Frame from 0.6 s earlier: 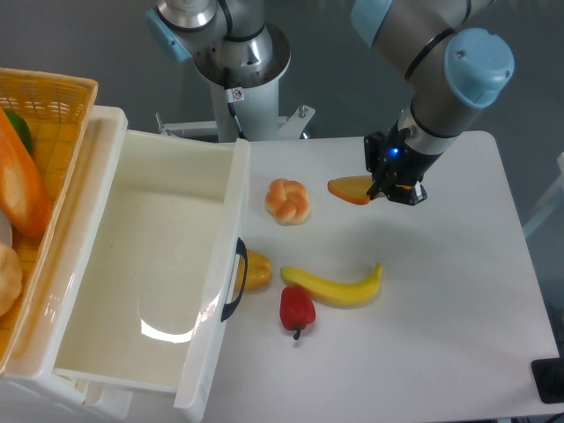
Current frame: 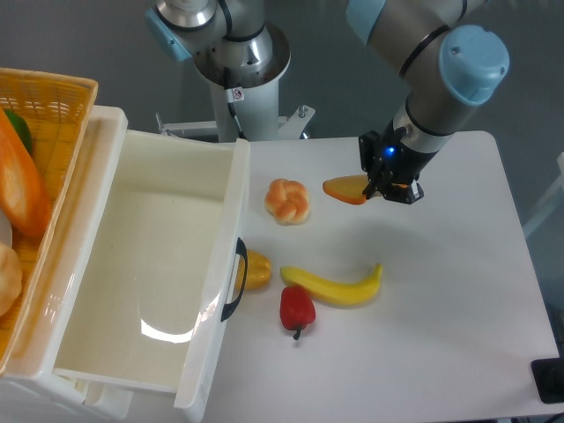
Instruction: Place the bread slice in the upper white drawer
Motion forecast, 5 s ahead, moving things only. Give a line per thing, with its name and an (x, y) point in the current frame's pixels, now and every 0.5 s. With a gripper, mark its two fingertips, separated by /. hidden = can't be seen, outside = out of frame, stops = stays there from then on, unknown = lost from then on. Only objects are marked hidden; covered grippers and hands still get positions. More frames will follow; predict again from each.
bread slice: (359, 188) (345, 184) (326, 181) (291, 177) (274, 168) (249, 164) (223, 162) (184, 173) (157, 185) (189, 274) (189, 273)
gripper: (370, 193)/(370, 193) (365, 191)/(365, 191) (346, 180)/(346, 180) (314, 172)/(314, 172) (306, 158)/(306, 158) (295, 143)/(295, 143) (253, 153)/(253, 153) (214, 167)/(214, 167) (185, 182)/(185, 182) (206, 201)/(173, 178) (276, 202)/(219, 170)

